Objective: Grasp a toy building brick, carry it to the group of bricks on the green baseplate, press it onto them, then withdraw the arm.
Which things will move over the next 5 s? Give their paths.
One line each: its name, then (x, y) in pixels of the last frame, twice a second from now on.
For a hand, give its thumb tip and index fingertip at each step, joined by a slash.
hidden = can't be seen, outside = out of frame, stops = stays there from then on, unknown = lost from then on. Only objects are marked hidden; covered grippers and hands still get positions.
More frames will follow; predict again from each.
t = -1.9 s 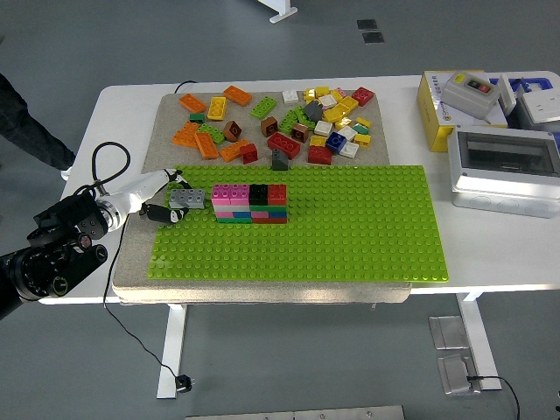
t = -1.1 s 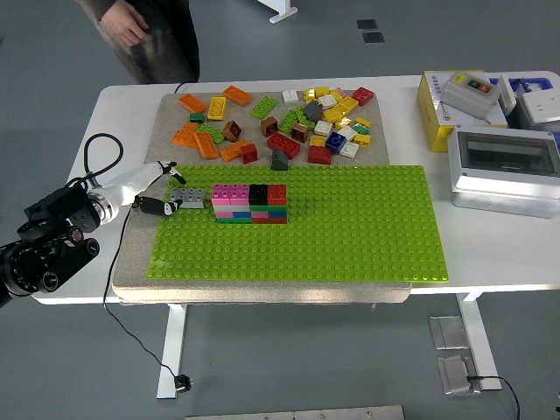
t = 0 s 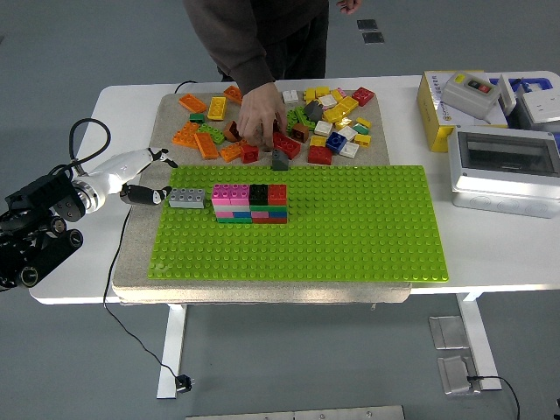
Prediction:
light gray 2x4 brick: (187, 199) (187, 199) (187, 199) (187, 199) (187, 199) (181, 199) (179, 199) (180, 199) (180, 199) (179, 198) (173, 192)
red 2x4 brick: (283, 145) (282, 59) (265, 47) (213, 64) hidden hidden hidden (219, 62) (226, 70) (229, 72) (222, 76)
white and black robot hand: (171, 188)/(178, 167) (177, 205)/(185, 177) (182, 207)/(188, 179) (183, 209)/(187, 181) (177, 207)/(181, 181) (178, 209)/(179, 183) (178, 209)/(180, 184) (178, 209)/(179, 186) (177, 209)/(176, 189) (174, 206)/(174, 188) (167, 200)/(166, 182)
human hand on the left: (283, 131)/(270, 148) (277, 52)/(293, 67) (265, 46)/(273, 57) (225, 65)/(220, 78) (211, 156)/(208, 171) (204, 174)/(204, 190) (217, 116)/(212, 126) (234, 71)/(222, 80) (245, 68)/(228, 85) (246, 73)/(234, 87) (238, 80)/(227, 90)
human hand on the right: (338, 3)/(341, 11) (339, 7)/(339, 13) (355, 19)/(353, 24) (364, 24)/(361, 29) (340, 21)/(338, 25) (327, 21)/(325, 25) (332, 29)/(330, 33) (339, 37)/(338, 41) stops

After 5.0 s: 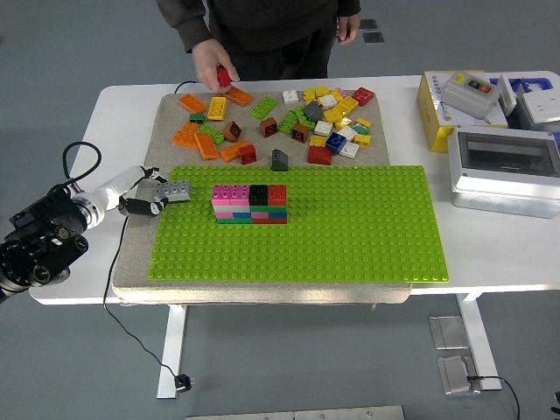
light gray 2x4 brick: (173, 192) (140, 177) (146, 167) (223, 165) (259, 182) (263, 185) (270, 185) stops
red 2x4 brick: (222, 76) (215, 79) (204, 79) (184, 70) (166, 89) (166, 140) (182, 241) stops
white and black robot hand: (167, 200)/(166, 182) (134, 187)/(133, 168) (140, 176)/(141, 157) (214, 174)/(218, 154) (250, 190)/(253, 170) (254, 192)/(255, 173) (263, 192)/(264, 173) (263, 194)/(261, 175) stops
human hand on the left: (238, 80)/(227, 90) (230, 83)/(219, 93) (217, 76)/(209, 91) (198, 65)/(189, 83) (173, 80)/(169, 101) (172, 130)/(166, 151) (184, 226)/(189, 249) (157, 134)/(149, 136) (155, 8)/(151, 17) outside outside
human hand on the right: (341, 39)/(339, 44) (343, 41)/(342, 45) (345, 46)/(344, 50) (341, 56)/(341, 61) (335, 64)/(335, 69) (333, 44)/(333, 47) (326, 24)/(329, 26) (326, 27)/(327, 31) (309, 50)/(311, 55) (239, 34)/(242, 40) (99, 30)/(94, 36)

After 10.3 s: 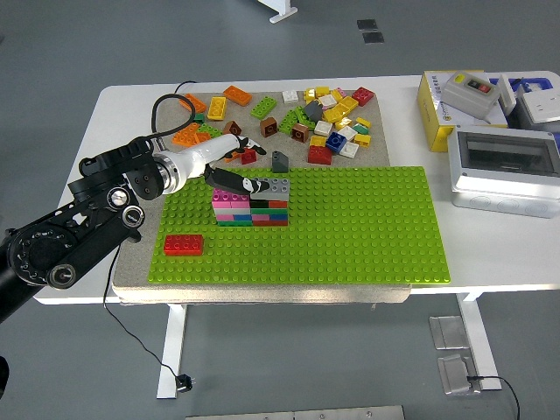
white and black robot hand: (269, 185)/(265, 154) (291, 166)/(279, 136) (303, 174)/(288, 155) (296, 184)/(280, 170) (289, 191)/(271, 179) (287, 195)/(268, 183) (285, 197)/(266, 186) (284, 199)/(267, 187) (283, 199)/(267, 186) (283, 202)/(268, 186) (283, 206)/(270, 186)

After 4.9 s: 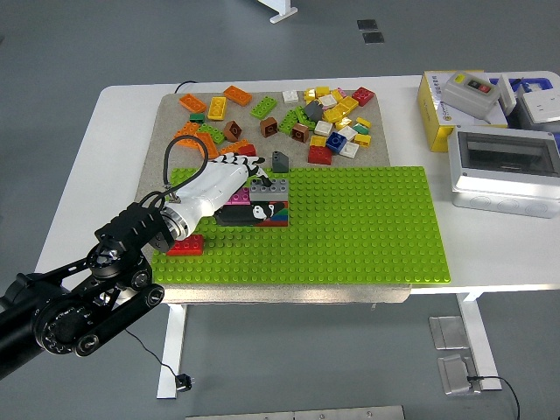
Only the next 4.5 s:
white and black robot hand: (283, 205)/(270, 186) (281, 209)/(270, 187) (280, 209)/(270, 187) (278, 186)/(268, 172) (288, 158)/(279, 142) (301, 131)/(293, 108) (292, 122)/(285, 96) (221, 129)/(214, 88) (153, 165)/(142, 117) (125, 173)/(107, 124)

